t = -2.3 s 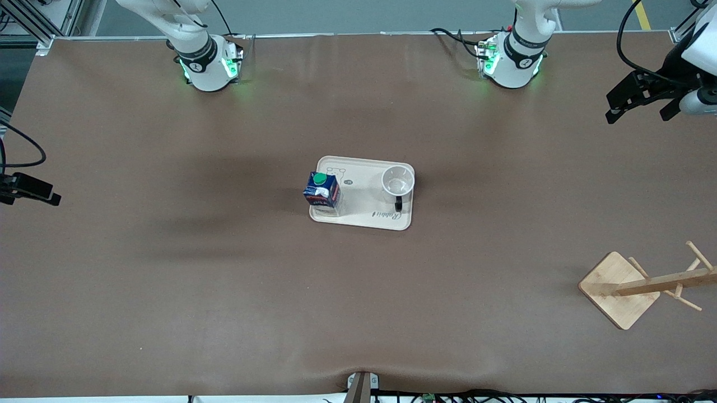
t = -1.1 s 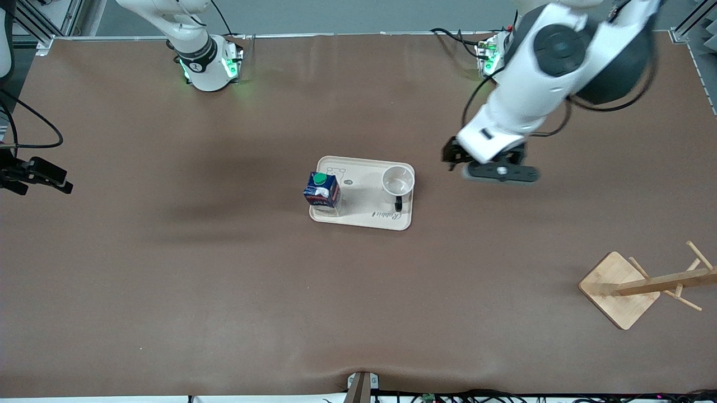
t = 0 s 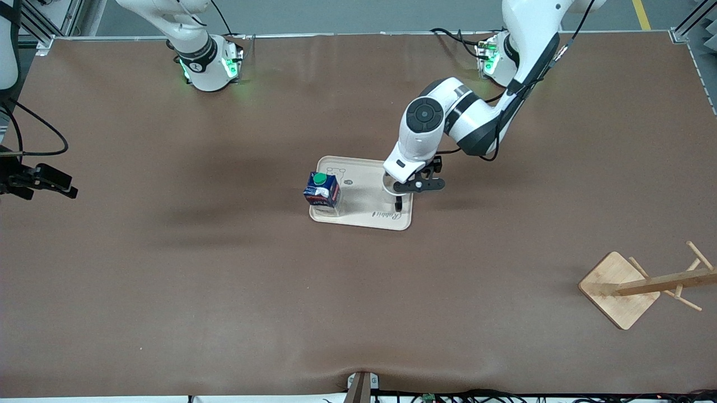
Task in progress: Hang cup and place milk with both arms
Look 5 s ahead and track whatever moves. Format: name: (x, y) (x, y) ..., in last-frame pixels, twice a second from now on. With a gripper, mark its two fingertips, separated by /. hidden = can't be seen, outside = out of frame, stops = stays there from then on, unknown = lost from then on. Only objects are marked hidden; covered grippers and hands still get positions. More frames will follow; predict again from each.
white mug with black handle: (398, 182) (396, 183) (421, 189) (478, 202) (534, 214) (588, 206) (639, 198) (662, 200) (668, 220) (674, 224) (680, 228)
robot's left gripper: (397, 173)/(425, 171) (402, 180)/(415, 179) (407, 187)/(409, 187) (458, 200)/(460, 200) (556, 215)/(558, 216) (626, 210)/(629, 211) (668, 202)/(671, 203) (690, 204)/(693, 206) (696, 224)/(699, 225) (706, 227)/(709, 228) (710, 230)/(713, 231)
robot's right gripper: (33, 196)/(74, 195) (46, 207)/(85, 205) (77, 220)/(113, 218) (107, 230)/(142, 226) (108, 231)/(142, 228) (145, 244)/(179, 242) (188, 237)/(221, 237) (248, 203)/(282, 203) (285, 179)/(320, 179) (292, 188)/(326, 190) (300, 185)/(333, 190)

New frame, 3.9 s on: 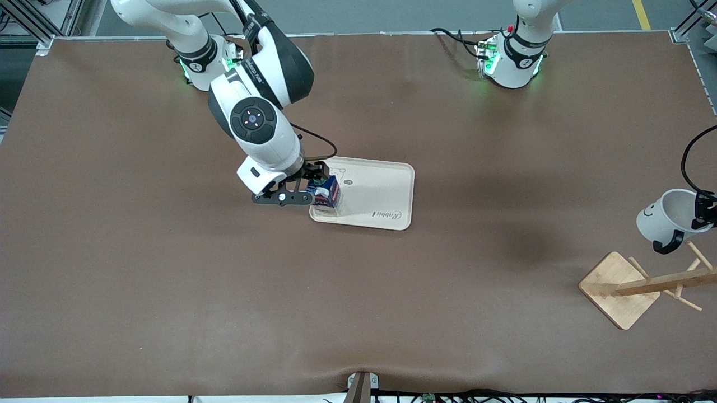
white mug with black handle: (668, 219) (673, 224) (679, 228) (684, 232) (679, 245) (674, 255) stops
blue milk carton: (323, 193) (323, 193) (324, 193) (324, 194) (301, 198) (266, 205) (185, 219) (164, 218) (157, 214) (158, 207) (156, 208)
robot's left gripper: (696, 222)/(699, 223) (704, 227)/(707, 228) (710, 229)/(713, 230) (714, 237)/(716, 238) (701, 237)/outside (675, 225)/outside (642, 193)/(691, 192) (621, 182)/(672, 183) (617, 146)/(669, 146) (615, 125)/(666, 124) (616, 125)/(667, 123)
robot's right gripper: (283, 179)/(318, 179) (291, 187)/(325, 190) (300, 185)/(333, 190) (305, 188)/(332, 192) (305, 187)/(323, 191) (244, 204)/(264, 209) (150, 222)/(168, 226) (118, 218)/(136, 222) (117, 216)/(139, 221) (114, 215)/(143, 220) (105, 218)/(137, 222)

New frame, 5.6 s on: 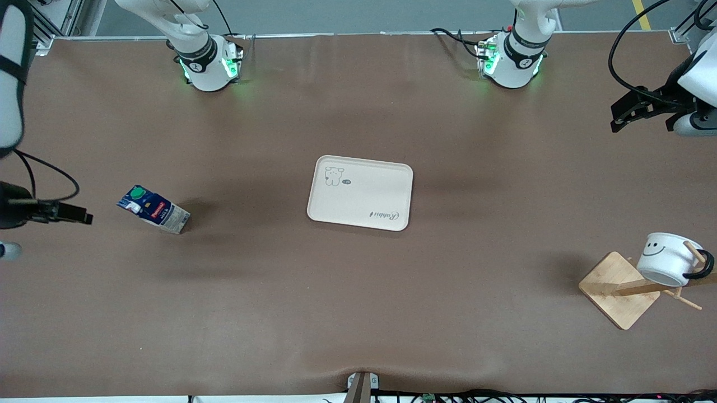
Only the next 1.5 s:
robot's right gripper: (51, 219)/(90, 220) (17, 177)/(62, 176) (37, 175)/(80, 173) (27, 172)/(72, 171)

